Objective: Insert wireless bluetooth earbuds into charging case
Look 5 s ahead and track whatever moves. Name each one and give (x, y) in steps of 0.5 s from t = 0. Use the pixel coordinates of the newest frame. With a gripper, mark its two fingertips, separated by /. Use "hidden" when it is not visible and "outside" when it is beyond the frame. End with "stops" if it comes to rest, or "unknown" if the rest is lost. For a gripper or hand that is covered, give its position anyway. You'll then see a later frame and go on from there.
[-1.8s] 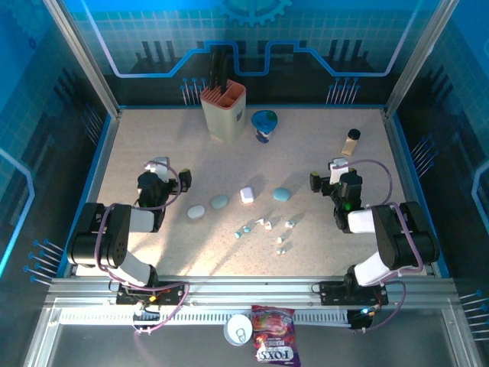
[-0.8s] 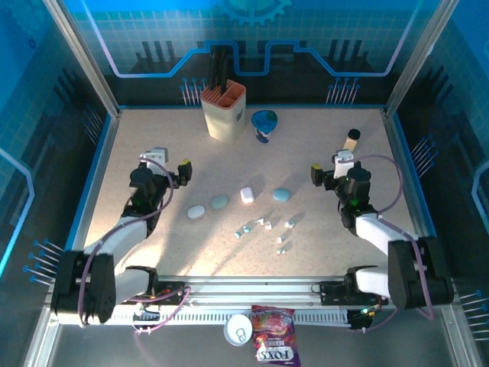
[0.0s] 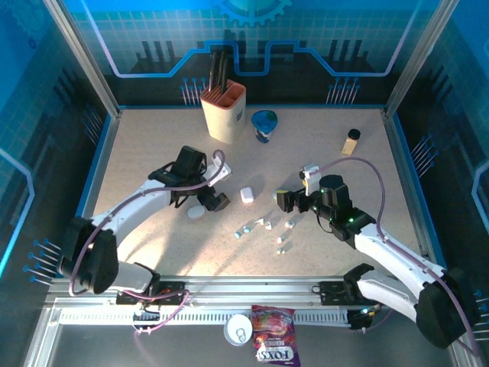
mint green charging case: hidden hidden hidden hidden hidden hidden hidden (265, 187) (265, 180) (266, 175) (267, 174)
robot's left gripper: (213, 176)/(227, 198) (214, 190)/(225, 210) (216, 197)/(222, 208) (219, 191)/(224, 199) (242, 187)/(245, 197) (254, 194)/(255, 206) (256, 197)/(257, 209) (247, 186)/(257, 214) (245, 175)/(262, 200) (262, 172)/(272, 198) (265, 167)/(272, 187)
robot's right gripper: (282, 187)/(306, 179) (285, 195)/(310, 191) (286, 195)/(310, 191) (288, 187)/(311, 188) (283, 183)/(294, 190) (261, 193)/(269, 196) (257, 194)/(260, 196) (268, 185)/(270, 186) (276, 169)/(275, 172) (273, 165)/(271, 169) (277, 163)/(274, 168)

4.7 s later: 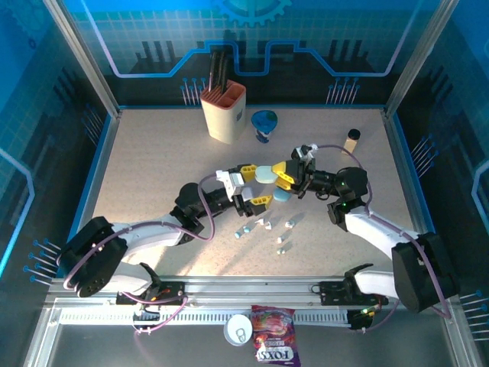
robot's left gripper: (264, 171)/(272, 194) (265, 168)/(272, 186) (269, 171)/(273, 184) (269, 171)/(273, 184) (270, 174)/(273, 183) (270, 173)/(273, 184) (271, 173)/(274, 186) (272, 174)/(274, 184) (272, 175)/(274, 185) (269, 178)/(271, 188) (267, 178)/(269, 187)
robot's right gripper: (275, 164)/(272, 168) (276, 164)/(274, 168) (276, 164)/(273, 169) (276, 164)/(274, 169) (276, 165)/(274, 169) (276, 166)/(274, 171) (276, 166)/(274, 170) (276, 166)/(274, 170) (281, 159)/(276, 173) (297, 150)/(301, 155) (279, 189)/(291, 168)

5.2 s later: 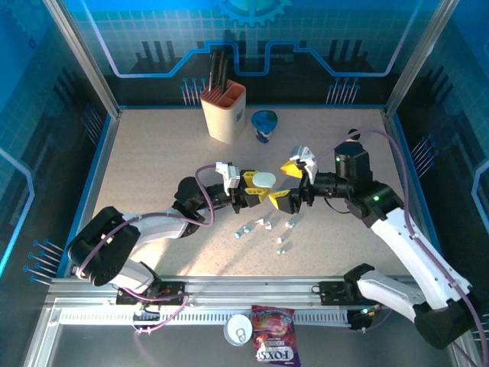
mint green charging case: (264, 180) (262, 179) (260, 176) (255, 173) (249, 172) stops
robot's left gripper: (267, 178)/(268, 188) (265, 178)/(267, 187) (263, 177)/(265, 186) (256, 172)/(258, 182) (252, 173)/(254, 182) stops
robot's right gripper: (271, 189)/(284, 166) (266, 179)/(283, 159) (268, 163)/(289, 149) (301, 157)/(318, 157) (301, 207)/(311, 213) (295, 213)/(302, 217) (291, 215)/(298, 218) (291, 217)/(296, 220) (290, 219)/(295, 222) (289, 222)/(294, 224) (287, 223)/(292, 226)

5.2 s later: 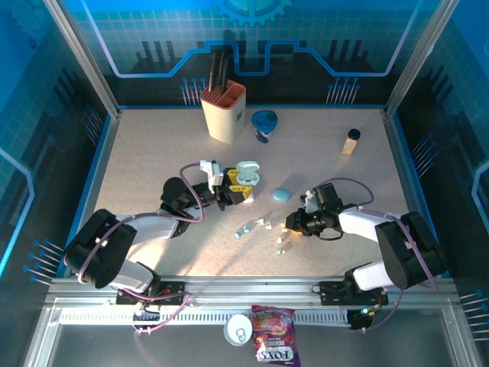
mint green charging case: (248, 174) (247, 174) (247, 174) (246, 175) (242, 174) (240, 176) (240, 177) (241, 178) stops
mint green earbud: (285, 230) (284, 231) (283, 231) (282, 232) hidden (307, 222) (309, 222) hidden hidden hidden hidden
robot's left gripper: (251, 175)/(253, 185) (250, 175)/(252, 185) (250, 176)/(252, 186) (250, 176)/(252, 186) (246, 176)/(248, 185) (243, 177)/(245, 187) (243, 179)/(244, 189) (243, 179)/(245, 190) (243, 182)/(245, 192) stops
robot's right gripper: (287, 224)/(292, 226) (286, 221)/(290, 223) (285, 226)/(290, 228) (284, 226)/(289, 228) (292, 222)/(296, 223) (306, 215)/(309, 214) (312, 216)/(316, 215) (309, 210)/(312, 209) (282, 183)/(286, 181) (253, 177)/(257, 174) (250, 179)/(253, 176)

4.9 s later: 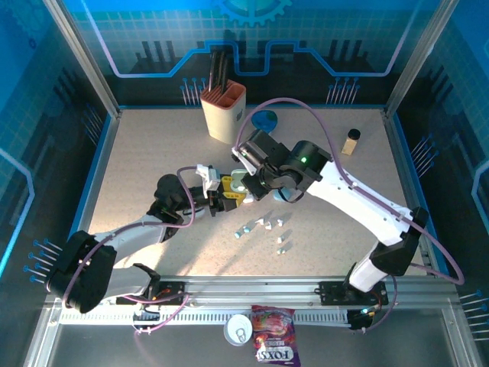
robot's right gripper: (251, 178)/(255, 175) (246, 182)/(254, 176) (251, 184)/(266, 174) (295, 203)/(310, 204) (276, 231)/(291, 233) (271, 240)/(285, 242) (269, 243)/(284, 244) (268, 251)/(283, 251) (271, 244)/(284, 244) (272, 247)/(281, 247) (275, 248)/(280, 249)

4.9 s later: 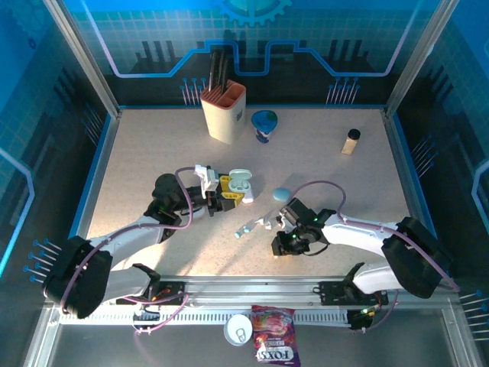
mint green charging case: (240, 181) (239, 178) (246, 177) (253, 180) (256, 180) (256, 180) (256, 179) (257, 176) (258, 172) (258, 168) (259, 166)
robot's left gripper: (242, 183)/(244, 193) (240, 179)/(243, 189) (246, 177)/(251, 187) (254, 179)/(259, 189) (255, 180)/(260, 189) (256, 180)/(261, 190) (257, 179)/(262, 188) (257, 180)/(262, 189) (256, 180)/(261, 189) (256, 168)/(262, 176) (260, 166)/(266, 175)
robot's right gripper: (275, 249)/(281, 249) (278, 243)/(282, 243) (273, 195)/(277, 195) (261, 175)/(265, 174) (253, 176)/(258, 175) (253, 176)/(257, 175) (252, 177)/(262, 175) (268, 165)/(279, 164) (263, 162)/(277, 160) (268, 164)/(283, 167) (258, 161)/(264, 166)

